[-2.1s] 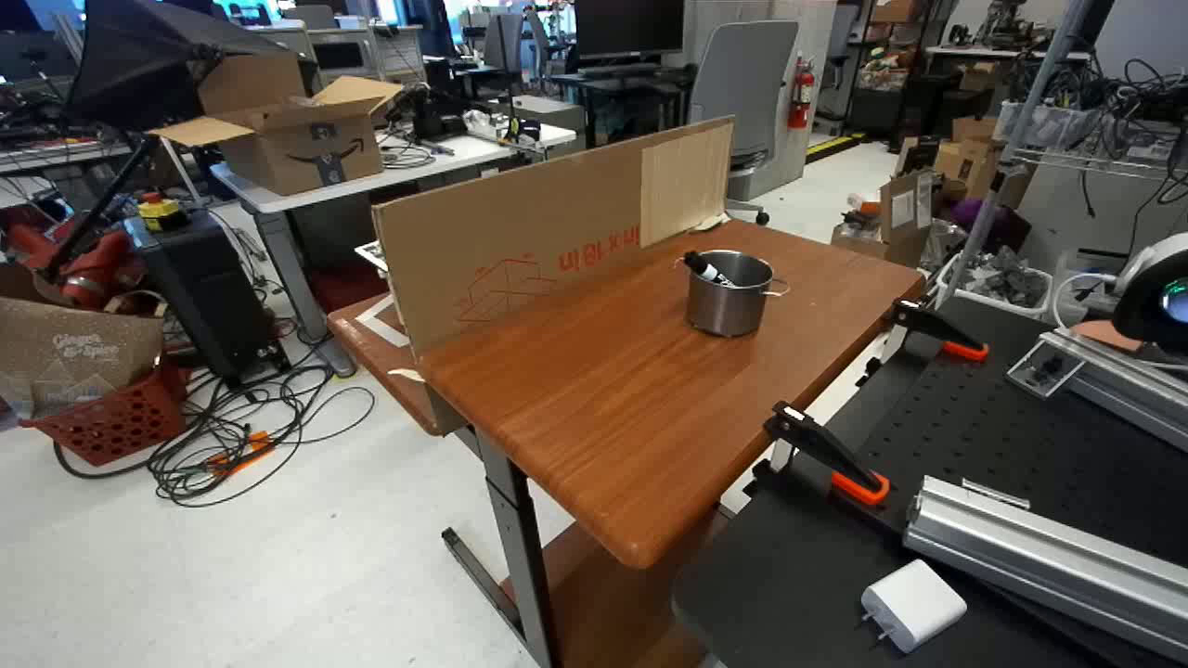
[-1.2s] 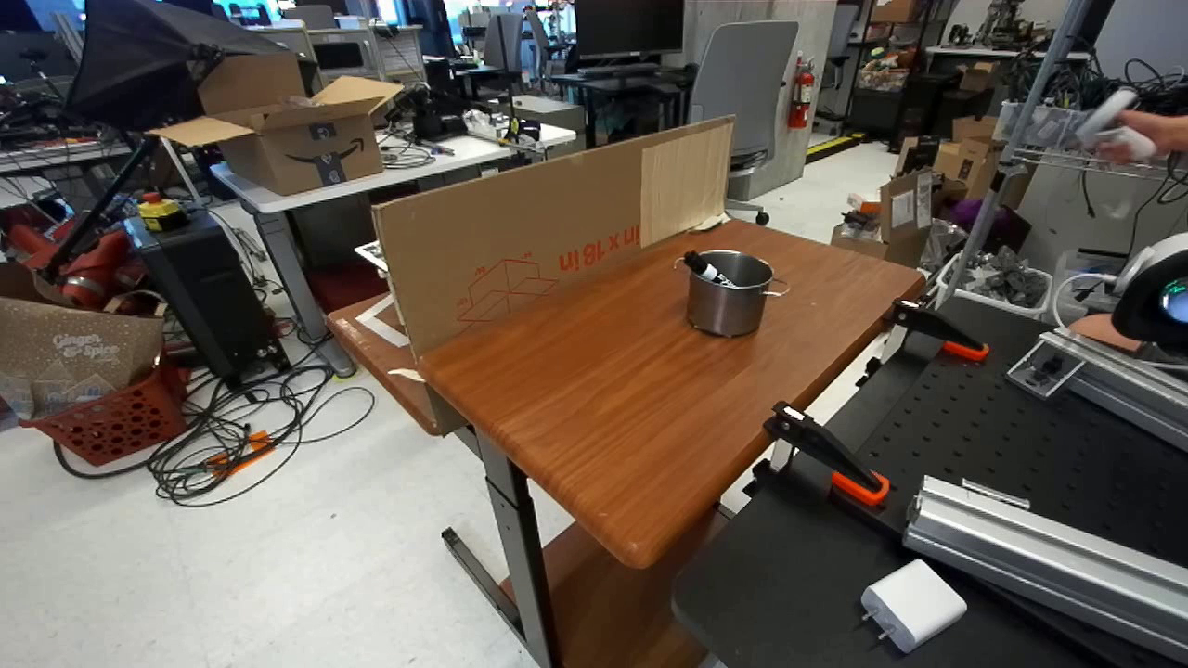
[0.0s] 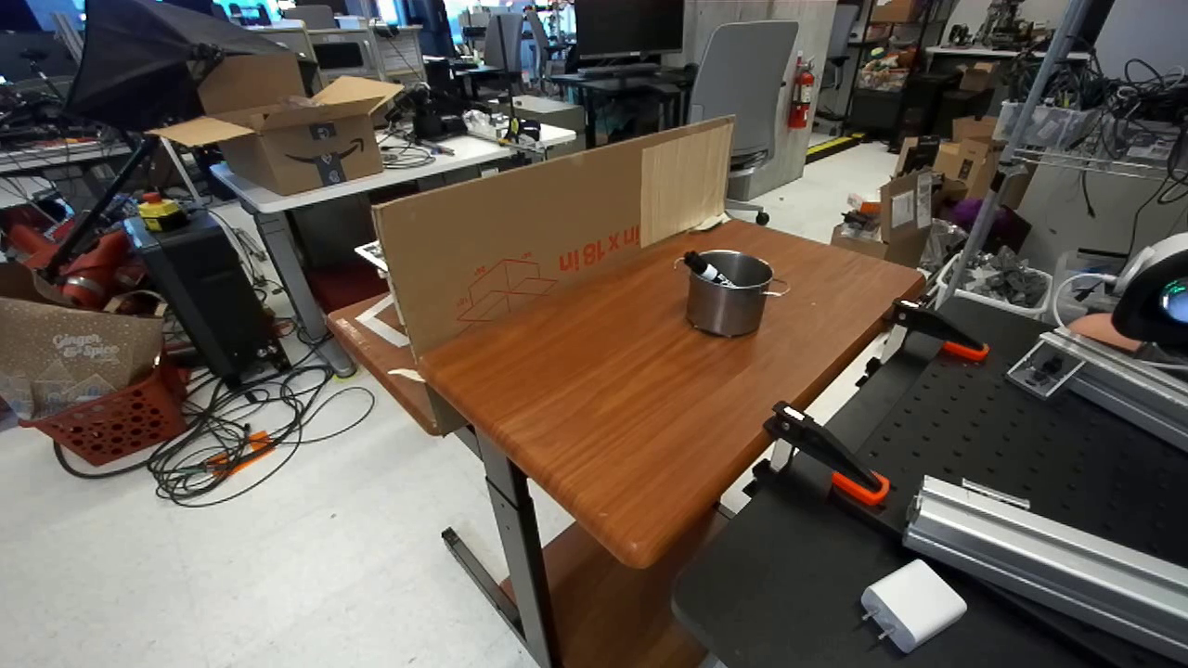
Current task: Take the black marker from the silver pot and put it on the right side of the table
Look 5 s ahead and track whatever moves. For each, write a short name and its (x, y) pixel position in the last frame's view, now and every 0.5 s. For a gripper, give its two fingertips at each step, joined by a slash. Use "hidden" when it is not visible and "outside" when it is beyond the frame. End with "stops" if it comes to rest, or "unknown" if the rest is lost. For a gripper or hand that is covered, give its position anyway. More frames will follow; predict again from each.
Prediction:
gripper: outside outside (982, 9)/(948, 1) (887, 46)/(866, 61) (786, 85)/(780, 121) (708, 141)/(717, 183) (678, 180)/(699, 217) (697, 181)/(720, 208) (699, 205)/(721, 231) (699, 229)/(721, 257) (703, 246)/(717, 268)

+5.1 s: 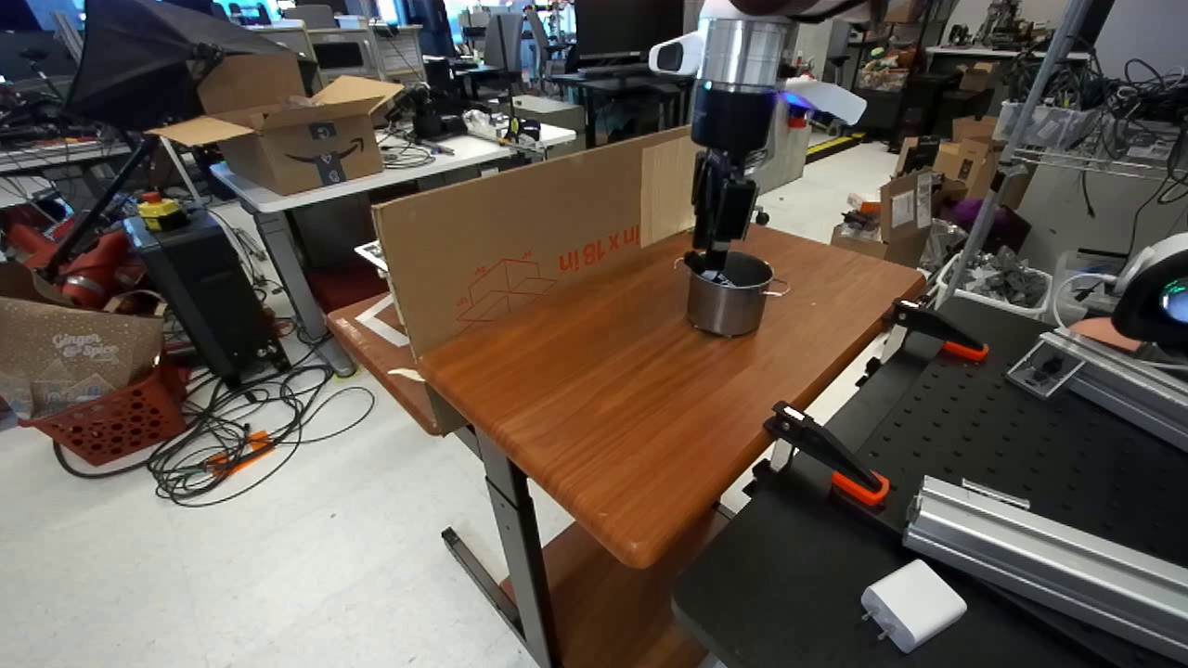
black marker: (715, 278) (715, 278) (713, 278) (715, 268) (744, 207) (758, 161) (760, 134) (728, 175) (717, 217) (713, 247) (716, 254)
gripper: (702, 249)/(715, 269) (695, 252)/(705, 273) (694, 261)/(697, 267) (695, 253)/(698, 259) (720, 192)/(722, 197) (741, 121)/(745, 126) (736, 113)/(742, 120) (705, 163)/(711, 170) (692, 216)/(699, 223) (687, 246)/(693, 252) (688, 259)/(694, 265)

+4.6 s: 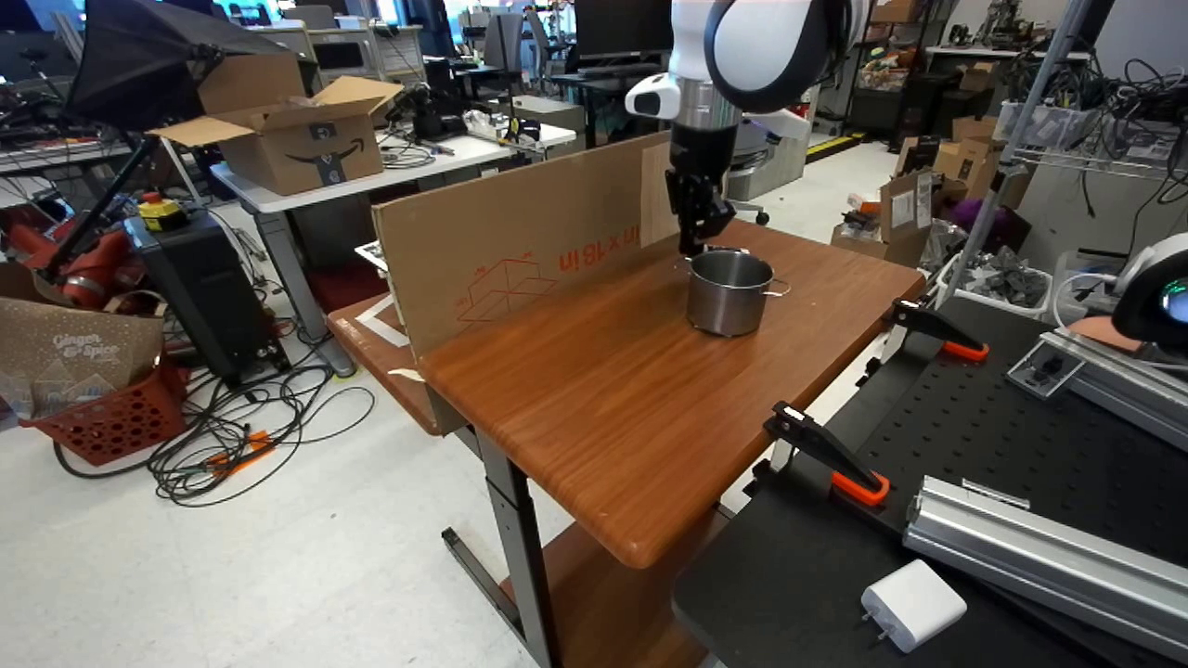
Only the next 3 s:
gripper: (687, 249)/(694, 256) (687, 260)/(693, 267) (684, 256)/(698, 271) (678, 239)/(706, 268) (676, 219)/(704, 249) (695, 210)/(727, 239) (696, 211)/(728, 239)

